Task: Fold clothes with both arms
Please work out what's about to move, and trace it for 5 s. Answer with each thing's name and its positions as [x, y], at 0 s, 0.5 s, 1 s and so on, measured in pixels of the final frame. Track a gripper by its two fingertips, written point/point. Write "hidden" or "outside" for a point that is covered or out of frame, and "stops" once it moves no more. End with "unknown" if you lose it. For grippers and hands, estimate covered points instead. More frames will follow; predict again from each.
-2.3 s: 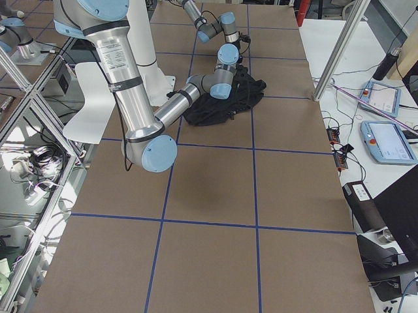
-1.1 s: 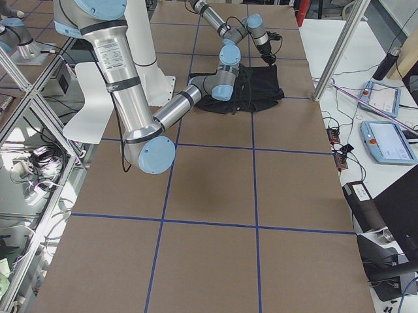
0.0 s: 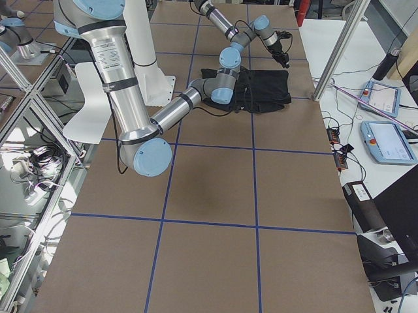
black shirt: [246, 90] [246, 91] [246, 91] [246, 91] [246, 91] [245, 91] [245, 91] [245, 92] [243, 93] [241, 94] [239, 95]
robot's left gripper: [285, 67]/[287, 68] [280, 54]/[286, 55] [271, 45]/[276, 46] stops
robot's right gripper: [234, 76]/[228, 91] [231, 78]/[227, 94] [217, 83]/[216, 98] [210, 85]/[210, 96] [211, 89]/[211, 97] [210, 94]/[210, 95] [210, 92]/[210, 92] [205, 105]/[205, 105] [203, 101]/[203, 106] [211, 83]/[212, 95] [226, 86]/[228, 96]

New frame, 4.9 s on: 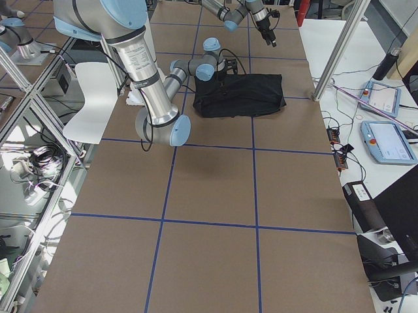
robot's right gripper: [225, 85]/[227, 96] [232, 91]/[234, 100] [238, 100]/[241, 108] [245, 106]/[249, 116] [236, 94]/[240, 104] [218, 94]/[222, 103] [212, 100]/[216, 108] [215, 107]/[219, 115] [214, 117]/[219, 125] [228, 96]/[233, 104] [249, 91]/[250, 94]

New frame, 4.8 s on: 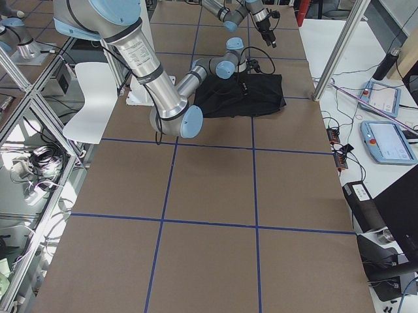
robot's left gripper: [269, 46]/[274, 48] [269, 46]/[274, 48] [269, 46]/[274, 48] [269, 46]/[274, 48] [269, 46]/[274, 48] [269, 46]/[274, 48] [269, 46]/[274, 48] [268, 48]/[273, 49] [244, 55]/[247, 55] [219, 66]/[222, 64] [209, 72]/[211, 72]
robot's right gripper: [242, 92]/[245, 97] [252, 91]/[253, 93] [252, 90]/[254, 93] [250, 89]/[252, 94] [251, 93]/[251, 94] [254, 101]/[254, 101] [250, 117]/[250, 117] [250, 110]/[252, 114] [242, 90]/[242, 104] [221, 92]/[218, 107] [214, 93]/[210, 108]

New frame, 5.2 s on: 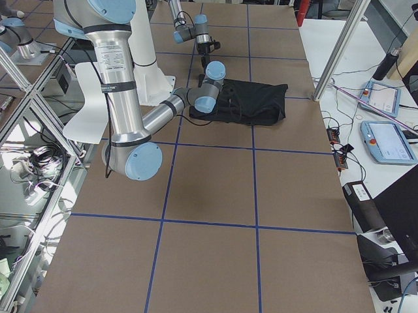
robot's left gripper: [206, 74]/[208, 74] [201, 78]/[203, 77] [201, 78]/[202, 78] [200, 76]/[200, 76] [200, 76]/[200, 76] [200, 76]/[200, 76] [200, 76]/[200, 76] [200, 76]/[200, 76] [200, 76]/[200, 76] [199, 70]/[199, 70] [192, 60]/[192, 60]
robot's right gripper: [213, 93]/[209, 108] [212, 92]/[209, 107] [211, 92]/[206, 107] [203, 96]/[196, 108] [201, 97]/[194, 107] [203, 101]/[196, 111] [203, 103]/[196, 113] [201, 105]/[198, 110] [199, 104]/[198, 105] [192, 98]/[192, 99] [188, 88]/[188, 88]

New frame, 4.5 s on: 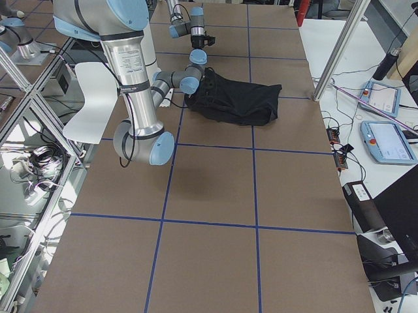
black shirt: [233, 98] [236, 98] [240, 98] [244, 98] [247, 100] [249, 102] [252, 104] [252, 105] stops
robot's left gripper: [198, 70]/[198, 70] [192, 59]/[192, 59] [208, 53]/[208, 53] [243, 63]/[244, 63] [263, 62]/[263, 61] [268, 64]/[268, 64] [266, 65]/[270, 63] [262, 61]/[269, 56] [261, 35]/[264, 32] [260, 7]/[258, 11] outside/[253, 2]
robot's right gripper: [192, 98]/[191, 98] [189, 87]/[188, 88] [214, 79]/[214, 80] [241, 84]/[241, 85] [255, 95]/[255, 96] [258, 100]/[257, 101] [264, 99]/[261, 104] [271, 89]/[264, 102] [279, 94]/[273, 109] [278, 125]/[280, 141] [266, 165]/[274, 182]

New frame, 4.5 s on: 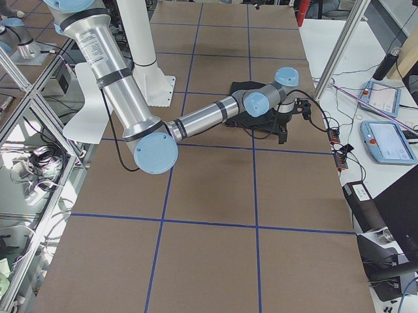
robot's left gripper: [260, 7]/[258, 10] outside/[253, 2] outside outside/[239, 0] outside outside/[226, 0] outside/[228, 0] outside stops
robot's right gripper: [278, 127]/[280, 143] [266, 166]/[273, 183] [254, 184]/[259, 205] [242, 194]/[245, 216] [232, 197]/[233, 219] [224, 191]/[223, 213] [224, 191]/[223, 213] [225, 190]/[224, 212] stops

